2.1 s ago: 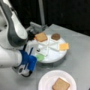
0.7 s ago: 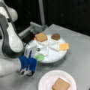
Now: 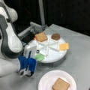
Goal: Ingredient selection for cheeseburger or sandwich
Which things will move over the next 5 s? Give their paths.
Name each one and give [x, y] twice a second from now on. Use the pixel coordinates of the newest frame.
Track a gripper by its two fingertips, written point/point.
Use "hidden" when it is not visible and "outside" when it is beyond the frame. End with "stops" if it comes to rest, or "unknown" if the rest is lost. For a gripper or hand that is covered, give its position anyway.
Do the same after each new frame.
green lettuce leaf: [40, 57] [40, 56] [39, 56] [38, 55] [40, 56] [45, 60] [50, 66] [54, 71] [57, 75] [60, 79] [61, 83]
gripper: [37, 60]/[39, 52] [37, 56]/[38, 55] [37, 56]/[37, 55] [35, 55]/[35, 54] [37, 55]/[37, 55] [43, 60]/[43, 59] [47, 67]/[47, 66] [52, 72]/[52, 71] [55, 76]/[55, 75] [57, 79]/[57, 79] [58, 83]/[58, 82]

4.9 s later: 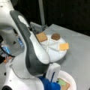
green lettuce leaf: [61, 82] [63, 84] [63, 85] [63, 86] [64, 85] [65, 83] stops
gripper: [58, 82]/[58, 82] [60, 83]/[61, 82] [60, 85]/[60, 85] [60, 85]/[60, 84] [60, 85]/[60, 84] [58, 88]/[61, 80] outside/[61, 78] [52, 83]/[57, 68] [47, 69]/[54, 56] [43, 57]/[51, 46] [43, 47]/[51, 38]

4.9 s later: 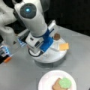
gripper: [43, 49]/[52, 40] [42, 45]/[50, 37] [43, 41]/[50, 34] [44, 42]/[50, 35] [43, 44]/[50, 38] [44, 47]/[50, 41] [44, 48]/[51, 41] [44, 49]/[51, 42] [45, 49]/[51, 42] [44, 49]/[50, 42] [45, 50]/[50, 43]

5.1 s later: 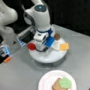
red tomato slice: [32, 47] [32, 47] [31, 47] [31, 48] [31, 50] [32, 51] [33, 53] [35, 55] [36, 56] [37, 56] [37, 56]
bread slice: hidden hidden hidden [39, 38] [37, 39] [36, 40] [34, 42] [33, 43] [33, 45] [32, 46] [32, 46]
brown burger patty: [56, 37] [55, 37] [55, 36] [54, 36] [52, 36] [50, 36] hidden hidden hidden [41, 37] [41, 37]
yellow cheese slice: [64, 47] [64, 46] [64, 46] [64, 45] [63, 44] [63, 43] [62, 40] [60, 39] [59, 38] [58, 38] [58, 38]
gripper: [45, 50]/[50, 43] [44, 51]/[49, 43] [44, 51]/[49, 43] [45, 51]/[49, 43] [46, 51]/[48, 43] [48, 51]/[47, 43] [49, 51]/[47, 43] [50, 51]/[47, 44] [51, 50]/[47, 43] [52, 49]/[47, 43] [52, 49]/[47, 43]

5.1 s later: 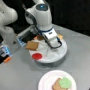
gripper: [52, 49]/[47, 42] [48, 44]/[44, 38] [42, 46]/[44, 38] [36, 47]/[42, 38] [32, 48]/[41, 39] [30, 51]/[38, 42] [29, 55]/[37, 45] [29, 58]/[37, 48] [30, 60]/[37, 50] [31, 60]/[37, 49] [32, 59]/[37, 48]

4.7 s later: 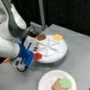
gripper: [32, 59]/[37, 49] [33, 59]/[37, 48] [33, 58]/[37, 47] [34, 58]/[37, 48] [33, 61]/[36, 50] [34, 61]/[36, 50] [34, 60]/[36, 49] [34, 59]/[36, 48] [35, 59]/[37, 48] [35, 58]/[37, 48] [36, 57]/[37, 50]

